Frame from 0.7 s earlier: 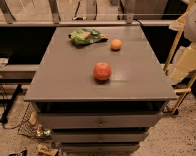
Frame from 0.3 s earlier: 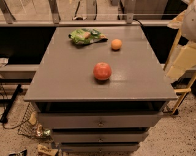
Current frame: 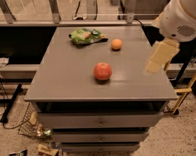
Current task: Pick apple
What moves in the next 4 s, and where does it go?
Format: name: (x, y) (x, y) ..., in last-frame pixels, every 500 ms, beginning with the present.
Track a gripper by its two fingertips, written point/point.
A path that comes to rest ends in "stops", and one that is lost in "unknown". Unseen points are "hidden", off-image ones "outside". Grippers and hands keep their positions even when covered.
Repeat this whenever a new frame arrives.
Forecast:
red apple: (102, 71) (102, 71) (102, 71) (102, 71) (102, 71) (102, 71) (102, 71) (101, 71) (98, 70)
robot gripper: (148, 74)/(146, 63) (124, 69)/(122, 59) (112, 73)/(111, 62) (107, 80)/(107, 68) (103, 84)/(103, 71) (102, 84)/(102, 71) (102, 84)/(102, 71) (101, 82)/(101, 70) (98, 76)/(97, 67)

